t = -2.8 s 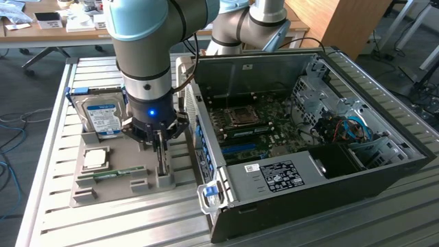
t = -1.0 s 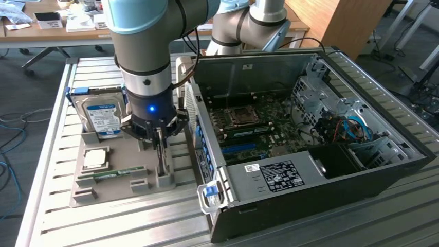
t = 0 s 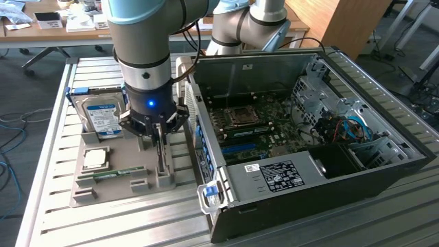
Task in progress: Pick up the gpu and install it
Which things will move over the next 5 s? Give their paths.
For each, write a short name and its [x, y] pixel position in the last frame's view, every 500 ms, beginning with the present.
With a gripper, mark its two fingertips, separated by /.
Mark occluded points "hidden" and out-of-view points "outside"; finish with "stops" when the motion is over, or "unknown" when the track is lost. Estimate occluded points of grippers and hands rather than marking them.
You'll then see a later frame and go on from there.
graphics card (GPU): [160, 145] [160, 144] [160, 140] [159, 137] [158, 132] [158, 129] [158, 125] [157, 122] [157, 120] stops
gripper: [164, 144]/[156, 145] [164, 143]/[156, 144] [164, 140]/[156, 141] [163, 136]/[155, 137] [163, 132]/[154, 133] [162, 128]/[154, 129] [162, 125]/[153, 126] [161, 121]/[152, 122] [161, 120]/[152, 121] stops

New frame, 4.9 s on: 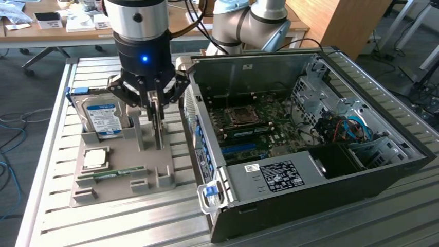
graphics card (GPU): [156, 118] [156, 113] [155, 107] [154, 100] [153, 93] [152, 88] [152, 83] [151, 80] [151, 78] [154, 77] [157, 77]
gripper: [161, 118]/[152, 119] [160, 114]/[151, 115] [160, 108]/[150, 109] [159, 101]/[149, 102] [158, 94]/[148, 95] [157, 89]/[147, 90] [157, 85]/[146, 86] [156, 81]/[146, 82] stops

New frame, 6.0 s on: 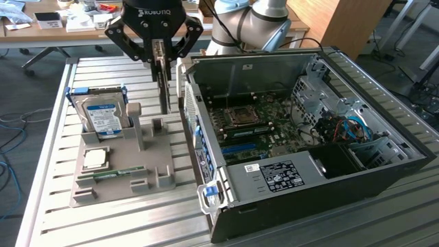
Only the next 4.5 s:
graphics card (GPU): [163, 77] [167, 76] [173, 76] [179, 75] [184, 74] [190, 74] [195, 73] [201, 73] [207, 73] [213, 72]
gripper: [166, 79]/[156, 80] [171, 78]/[161, 79] [176, 78]/[166, 79] [181, 77]/[171, 78] [186, 76]/[176, 77] [191, 76]/[181, 77] [196, 75]/[186, 76] [201, 75]/[191, 75] [207, 74]/[197, 75] [212, 73]/[203, 74]

